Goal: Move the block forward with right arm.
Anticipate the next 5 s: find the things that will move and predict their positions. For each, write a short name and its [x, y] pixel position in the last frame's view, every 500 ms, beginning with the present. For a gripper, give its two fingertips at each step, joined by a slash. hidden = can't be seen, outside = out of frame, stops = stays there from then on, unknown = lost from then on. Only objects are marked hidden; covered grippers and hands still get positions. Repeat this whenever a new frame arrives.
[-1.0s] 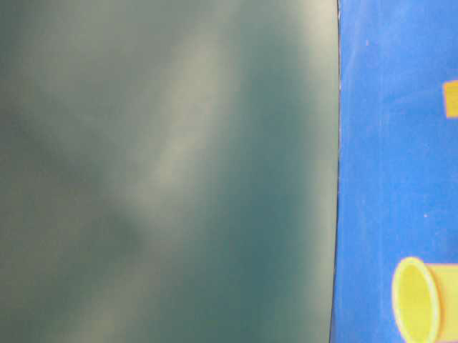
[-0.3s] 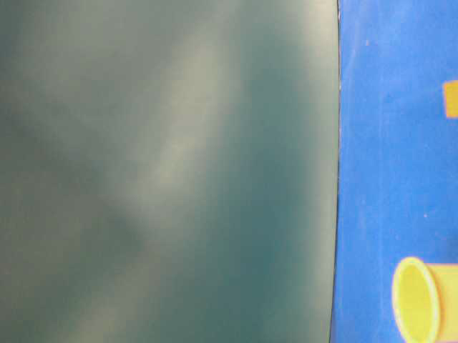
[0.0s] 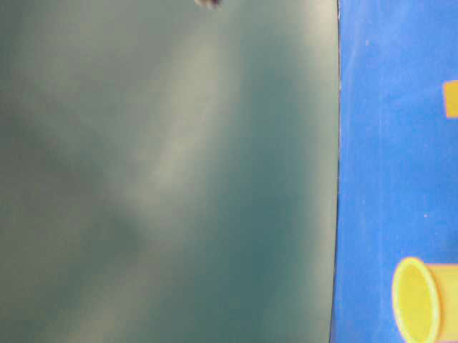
orange block: [455, 99] [455, 99] [455, 99] [455, 99] [456, 98] [456, 96] [396, 80] [296, 53] [197, 26] [193, 0] hidden
black gripper: outside [301, 61]/[295, 73] [413, 57]/[391, 74] [445, 78]/[423, 98] [457, 86]/[440, 106] [457, 87]/[448, 104] [397, 72]/[387, 87] [297, 46]/[282, 60] [198, 21]/[179, 34] outside outside

